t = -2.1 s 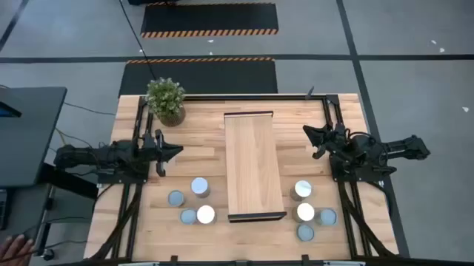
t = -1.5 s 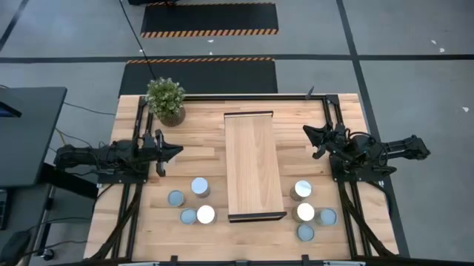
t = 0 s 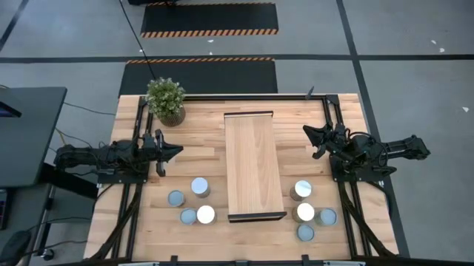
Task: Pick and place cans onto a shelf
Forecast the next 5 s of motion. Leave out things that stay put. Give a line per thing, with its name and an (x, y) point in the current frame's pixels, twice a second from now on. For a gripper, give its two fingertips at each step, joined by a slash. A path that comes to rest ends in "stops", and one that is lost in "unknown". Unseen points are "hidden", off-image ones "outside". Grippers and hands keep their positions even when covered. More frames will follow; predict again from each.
robot's left gripper: (183, 147)/(183, 148) (179, 142)/(179, 143) (163, 126)/(162, 126) (161, 119)/(161, 119) (163, 121)/(162, 122) (165, 121)/(162, 125) (166, 125)/(162, 129) (171, 128)/(169, 132) stops
robot's right gripper: (303, 126)/(303, 125) (309, 119)/(309, 118) (313, 116)/(313, 116) (305, 120)/(305, 120) (291, 147)/(292, 144) (295, 166)/(297, 154) (297, 179)/(297, 167) (299, 184)/(296, 169) (303, 190)/(296, 173) (306, 193)/(299, 175) (306, 196)/(300, 179)

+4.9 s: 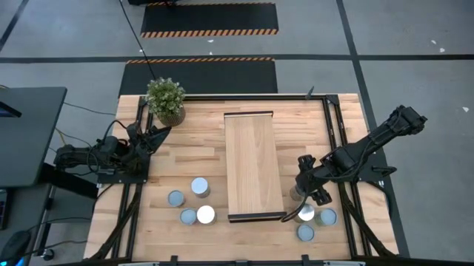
silver-topped tin can: (301, 191) (301, 191) (301, 192) (300, 192) (300, 193) (300, 193) (300, 193) (300, 193) (299, 176) (294, 144) (282, 122)
robot's right gripper: (306, 195)/(299, 178) (303, 195)/(296, 178) (306, 197)/(299, 180) (305, 197)/(296, 181) (310, 199)/(299, 183) (313, 201)/(298, 185) (312, 199)/(297, 184) (309, 202)/(296, 187) (301, 185)/(294, 170) (293, 145)/(292, 130) (281, 123)/(281, 107)

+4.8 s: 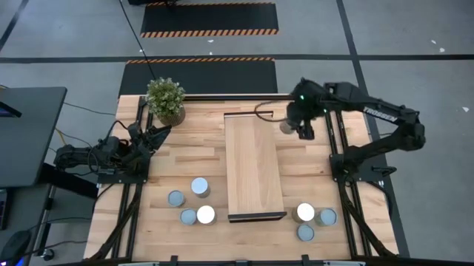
silver-topped tin can: (290, 123) (271, 120) (267, 120) stops
blue-labelled tin can: (200, 188) (200, 188) (200, 188) (200, 188) (200, 188) (200, 188) (200, 188) (200, 188) (201, 188) (203, 185) (203, 174)
robot's left gripper: (172, 126)/(170, 130) (173, 127)/(171, 131) (173, 128)/(171, 132) (175, 129)/(174, 135) (179, 148)/(179, 156) (181, 166)/(181, 178) (180, 181)/(179, 198) (192, 178)/(194, 196) (197, 180)/(199, 198) (200, 180)/(203, 196) (201, 166)/(205, 179)
robot's right gripper: (290, 128)/(290, 112) (271, 122)/(269, 107) (267, 127)/(264, 111) (265, 123)/(263, 104) (262, 124)/(260, 103) (276, 133)/(276, 112) (283, 128)/(285, 106) (283, 128)/(285, 107) (282, 128)/(285, 107) (282, 128)/(285, 107) (288, 122)/(292, 100)

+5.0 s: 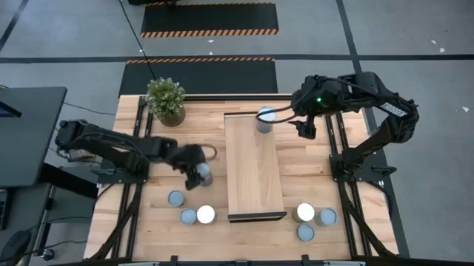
blue-labelled tin can: (203, 174) (207, 138) (231, 122) (240, 123) (238, 124) (238, 121) stops
robot's left gripper: (201, 166)/(205, 179) (205, 129)/(209, 143) (229, 113)/(231, 127) (239, 114)/(241, 128) (238, 113)/(239, 130) (239, 107)/(239, 125) (238, 107)/(239, 126) (236, 101)/(237, 121) (231, 101)/(234, 121) (220, 111)/(223, 130) (206, 131)/(208, 150)
robot's right gripper: (288, 122)/(292, 100) (294, 117)/(298, 96) (299, 114)/(304, 93) (299, 113)/(304, 92) (298, 113)/(303, 92) (298, 113)/(303, 92) (292, 119)/(296, 98) (281, 123)/(284, 105) (272, 118)/(277, 100) (276, 119)/(281, 101) (290, 146)/(291, 128)

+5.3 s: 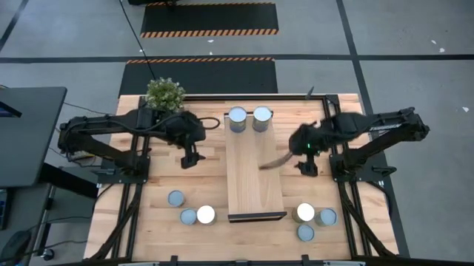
green-labelled tin can: (304, 213) (304, 213) (304, 213) (304, 213) (304, 209) (291, 186) (278, 164) (266, 141) (264, 141) (263, 138) (262, 135)
robot's left gripper: (204, 139)/(206, 158) (196, 146)/(198, 165) (194, 147)/(196, 165) (194, 147)/(196, 165) (194, 147)/(197, 165) (196, 145)/(199, 164) stops
robot's right gripper: (294, 168)/(294, 149) (299, 211)/(293, 191) (304, 220)/(297, 201) (307, 224)/(300, 205) (306, 214)/(305, 198) (301, 178)/(308, 163) (286, 151)/(290, 134) (269, 149)/(267, 132) (266, 150)/(261, 130) (269, 142)/(263, 122) (272, 135)/(268, 116)

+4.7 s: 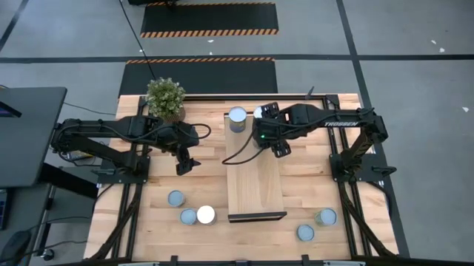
yellow-green-labelled tin can: (207, 215) (207, 215) (207, 215) (207, 215) (207, 215) (208, 208) (210, 198) (213, 168) (226, 144) (237, 137) (240, 138)
robot's left gripper: (198, 145)/(201, 164) (197, 147)/(200, 166) (189, 176)/(187, 196) (193, 198)/(191, 219) (197, 203)/(197, 224) (205, 205)/(206, 226) (208, 199)/(211, 214) (205, 162)/(210, 177) (218, 129)/(225, 143) (234, 129)/(239, 145) (236, 129)/(240, 145)
robot's right gripper: (271, 139)/(265, 120) (274, 134)/(272, 114) (274, 149)/(277, 128) (286, 153)/(289, 131) (297, 168)/(298, 145) (297, 170)/(299, 147) (297, 170)/(299, 147) (302, 164)/(306, 141) stops

